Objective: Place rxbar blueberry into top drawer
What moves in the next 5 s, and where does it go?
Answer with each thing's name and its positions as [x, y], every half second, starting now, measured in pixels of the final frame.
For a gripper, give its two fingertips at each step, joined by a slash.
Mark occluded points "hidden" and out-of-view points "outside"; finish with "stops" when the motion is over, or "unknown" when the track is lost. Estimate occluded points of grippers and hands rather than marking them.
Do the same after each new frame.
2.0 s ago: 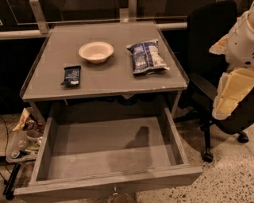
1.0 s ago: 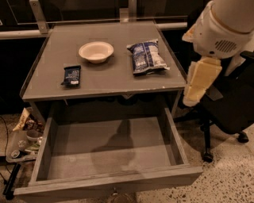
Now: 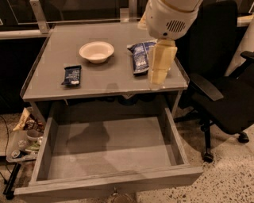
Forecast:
robot gripper: [156, 88]/[139, 27] [139, 82]/[127, 26] [117, 71]/[109, 24] [109, 72]/[101, 26] [100, 72]/[93, 29] [93, 73]/[85, 32] [87, 74]/[79, 36] [79, 80]/[74, 45] [74, 83]/[71, 52] [74, 84]/[72, 54] [73, 85]/[72, 55]

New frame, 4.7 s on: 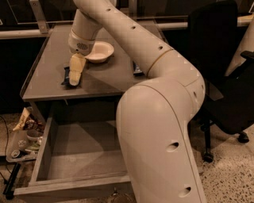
robot gripper: [73, 84]/[72, 54] [73, 85]/[71, 56] [73, 86]/[71, 57] [72, 88]/[71, 59] [72, 90]/[70, 62] [72, 91]/[70, 63] [71, 90]/[69, 65] [70, 89]/[69, 67] [69, 87]/[69, 69] [68, 84]/[69, 71] [68, 83]/[69, 71]

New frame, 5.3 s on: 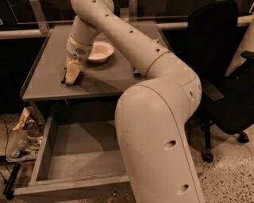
dark blue snack bar: [72, 76] [69, 68] [72, 74] [78, 87] [81, 92] [83, 107] [91, 132] [95, 141] [95, 141] [92, 142] [90, 142]
robot gripper: [69, 83]/[69, 71] [67, 76]/[67, 63] [70, 82]/[71, 69] [75, 94]/[76, 81] [78, 100]/[79, 86] [79, 116]/[81, 102] [85, 141]/[89, 127] [89, 148]/[92, 135] [88, 149]/[92, 136] [87, 148]/[90, 136] [85, 148]/[88, 137]

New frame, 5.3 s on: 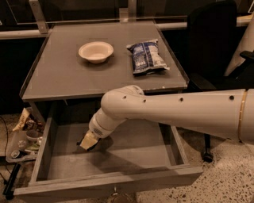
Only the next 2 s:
dark blue snack bar: [88, 142] [90, 144] [90, 144] [90, 145] [91, 147]
robot gripper: [84, 147]/[87, 138] [86, 149]/[88, 139] [86, 149]/[88, 140] [84, 152]/[89, 138] [81, 159]/[89, 133]

